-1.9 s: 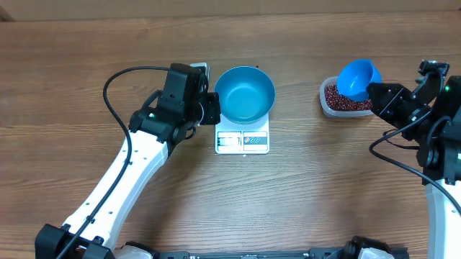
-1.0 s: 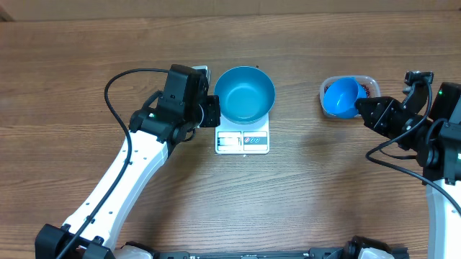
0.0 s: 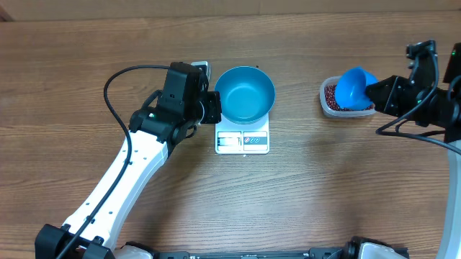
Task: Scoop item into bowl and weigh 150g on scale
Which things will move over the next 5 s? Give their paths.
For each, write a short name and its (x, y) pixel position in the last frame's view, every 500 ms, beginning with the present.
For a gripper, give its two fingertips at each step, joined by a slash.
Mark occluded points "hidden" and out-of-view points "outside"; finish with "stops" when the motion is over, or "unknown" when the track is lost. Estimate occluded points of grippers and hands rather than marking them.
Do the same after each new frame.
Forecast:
blue plastic scoop: (357, 89) (344, 87) (339, 86) (339, 86) (339, 87) (340, 87) stops
robot's left gripper: (216, 102)/(217, 102) (216, 104)/(216, 104) (215, 104)/(215, 104) (217, 100)/(217, 100) (223, 111)/(223, 111) (216, 119)/(216, 119) (207, 120)/(208, 121) (207, 128)/(207, 128) (201, 147)/(202, 147) (207, 153)/(207, 153) (208, 149)/(209, 150)
robot's right gripper: (367, 91)/(367, 91) (350, 90)/(350, 90) (350, 89)/(350, 89) (350, 89)/(350, 89) (350, 89)/(350, 89) (351, 90)/(351, 90) stops

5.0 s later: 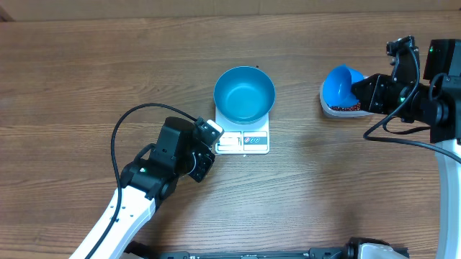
blue plastic scoop: (344, 86) (344, 86) (344, 86) (349, 85) (358, 82) (368, 80) (375, 78) (371, 86) (372, 89) stops
robot's left gripper: (208, 149)/(209, 150) (200, 142)/(218, 154) (195, 138)/(223, 158) stops
robot's right gripper: (354, 89)/(354, 89) (354, 89)/(354, 89) (354, 89)/(354, 89) (354, 89)/(354, 89) (358, 91)/(358, 91) (375, 77)/(375, 77) (374, 78)/(374, 78) (369, 83)/(369, 83) (370, 85)/(370, 85) stops

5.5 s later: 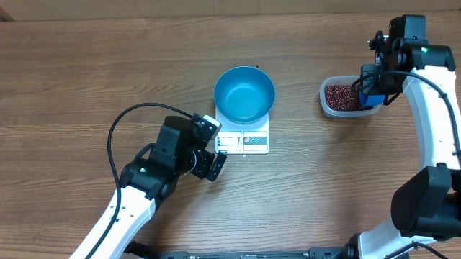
robot's right gripper: (371, 86)/(371, 86) (371, 87)/(371, 87) (371, 87)/(371, 87) (371, 87)/(371, 87) (371, 87)/(371, 87) (371, 87)/(371, 87) (371, 89)/(371, 89) (371, 88)/(371, 88) (371, 88)/(371, 88) (369, 91)/(369, 91) (363, 93)/(363, 93)

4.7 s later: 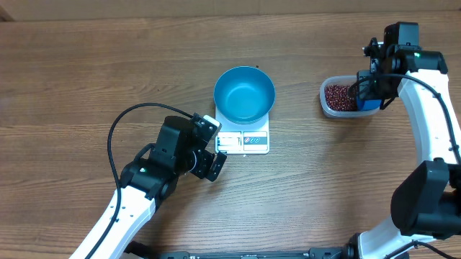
blue plastic scoop: (370, 94) (363, 95) (354, 95) (351, 96) (351, 96) (352, 95) (357, 94) (361, 96) stops
robot's right gripper: (368, 91)/(368, 91) (359, 94)/(359, 94) (349, 102)/(349, 102) (348, 104)/(348, 104) (354, 104)/(354, 104) (356, 101)/(356, 101) (369, 99)/(369, 99) (372, 101)/(372, 101) (373, 104)/(373, 104) stops

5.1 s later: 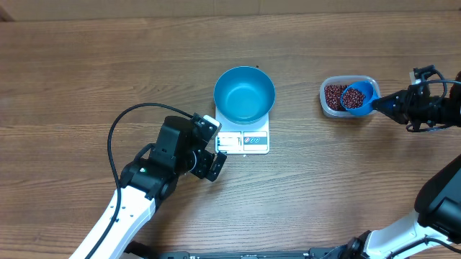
blue plastic scoop: (359, 99) (359, 99) (359, 99) (361, 94) (341, 85) (290, 70) (259, 87) (261, 89) (264, 89) (263, 84) (256, 75)
robot's right gripper: (373, 105)/(373, 105) (372, 105)/(372, 105) (372, 105)/(372, 105) (376, 101)/(376, 101) (361, 92)/(361, 92) (304, 77)/(304, 77) (271, 89)/(271, 89) (271, 91)/(271, 91) (272, 91)/(272, 91) (269, 88)/(269, 88) (256, 85)/(256, 85)

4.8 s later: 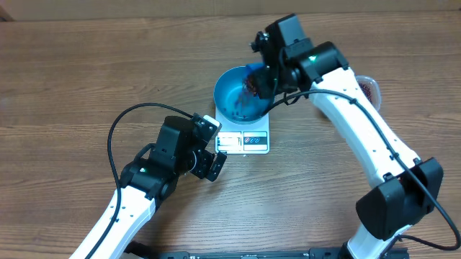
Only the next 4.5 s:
blue plastic scoop: (258, 78) (252, 72) (254, 70) (265, 72) (328, 48) (340, 51) stops
robot's right gripper: (260, 83)/(260, 83) (255, 84)/(255, 84) (257, 84)/(257, 84) (274, 71)/(274, 71) (331, 56)/(331, 56) (344, 58)/(344, 58) stops

